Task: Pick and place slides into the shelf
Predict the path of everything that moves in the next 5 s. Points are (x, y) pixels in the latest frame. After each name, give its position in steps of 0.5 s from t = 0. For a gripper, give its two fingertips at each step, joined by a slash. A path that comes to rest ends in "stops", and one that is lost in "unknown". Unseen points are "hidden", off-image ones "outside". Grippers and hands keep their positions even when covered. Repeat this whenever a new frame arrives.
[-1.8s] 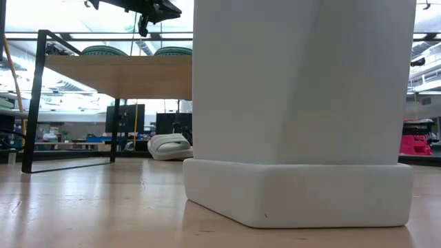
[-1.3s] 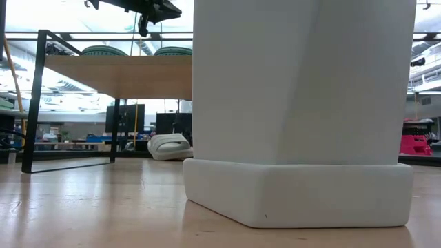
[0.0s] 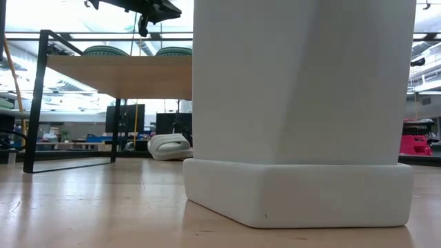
robot's left gripper: (180, 15)/(181, 12) (180, 15)/(181, 12) (180, 15)/(181, 12) (180, 16)/(181, 13) (180, 16)/(181, 13) (176, 25)/(178, 22) (168, 74)/(172, 70) (171, 104)/(178, 95) (160, 112)/(170, 106) (156, 119)/(166, 113) (166, 119)/(175, 112)
robot's right gripper: (291, 59)/(290, 66) (292, 57)/(291, 70) (292, 56)/(291, 74) (292, 58)/(289, 80) (292, 61)/(289, 84) (269, 37)/(268, 56) (263, 27)/(264, 44) (263, 28)/(265, 45) (262, 27)/(265, 45) (262, 27)/(265, 45) (258, 37)/(261, 48)

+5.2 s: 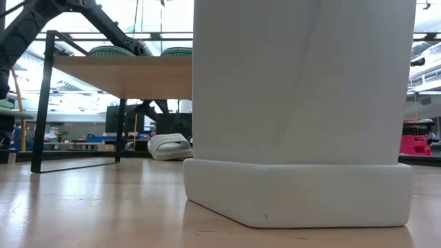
white slide sandal: (175, 147) (175, 147) (175, 147) (180, 143) (187, 138) hidden hidden hidden (214, 14) (214, 9) (213, 4)
robot's left gripper: (161, 122)/(169, 116) (150, 138)/(160, 133) (152, 149)/(161, 143) (159, 143)/(161, 142) (172, 104)/(174, 102) (189, 61)/(189, 59) (214, 36)/(214, 33) (226, 36)/(226, 32) (229, 29)/(229, 25) (230, 25)/(230, 20) (231, 23)/(232, 18)
robot's right gripper: (255, 35)/(259, 46) (255, 35)/(259, 46) (255, 34)/(259, 46) (255, 35)/(259, 46) (255, 36)/(259, 46) (268, 49)/(273, 57) (279, 57)/(284, 64) stops

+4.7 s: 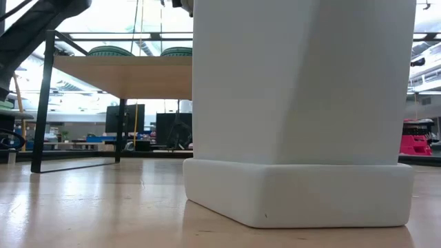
white slide sandal: (215, 6) (212, 2) (209, 1) (209, 9) (206, 13) (205, 15) (207, 18) (209, 23) (210, 28) (211, 35) (211, 37)
robot's left gripper: (230, 25)/(231, 20) (232, 22)/(232, 17) (232, 26)/(233, 21) (235, 37)/(236, 32) (237, 41)/(238, 37) (240, 45)/(241, 40) (241, 47)/(242, 42) (244, 48)/(245, 43) (244, 55)/(245, 51) (243, 58)/(245, 53) (241, 68)/(246, 57)

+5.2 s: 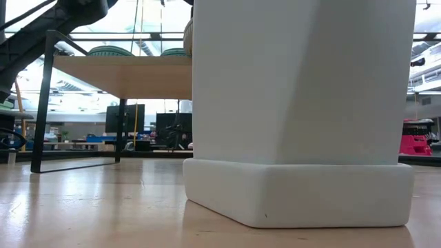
robot's left gripper: (240, 71)/(246, 56) (244, 69)/(252, 51) (235, 61)/(239, 52) (223, 44)/(224, 41) (207, 31)/(207, 31) outside outside outside stops
robot's right gripper: (281, 57)/(285, 64) (281, 57)/(285, 64) (277, 45)/(279, 55) (272, 19)/(272, 19) (252, 10)/(252, 10) (244, 26)/(244, 26) (243, 43)/(243, 43) (244, 51)/(244, 51) (247, 60)/(247, 60) (244, 58)/(244, 59) (233, 38)/(233, 42)

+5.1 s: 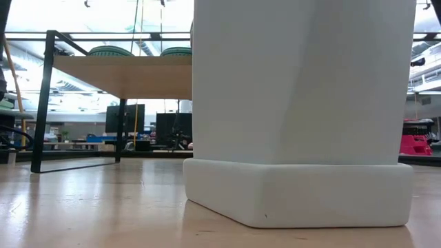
robot's left gripper: outside outside outside outside outside outside outside (114, 3)/(114, 3) (114, 6)/(114, 6) outside outside
robot's right gripper: (235, 38)/(235, 42) (252, 39)/(252, 42) (264, 31)/(264, 32) outside outside outside stops

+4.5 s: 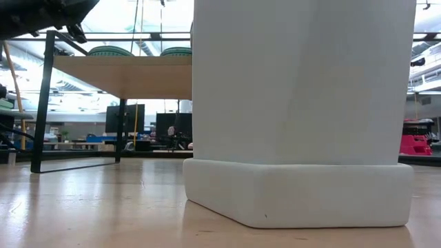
robot's left gripper: outside outside (108, 27)/(107, 27) (110, 48)/(110, 47) (111, 50)/(110, 49) stops
robot's right gripper: outside outside outside outside outside outside outside outside outside (355, 0)/(355, 0) (350, 43)/(350, 43)

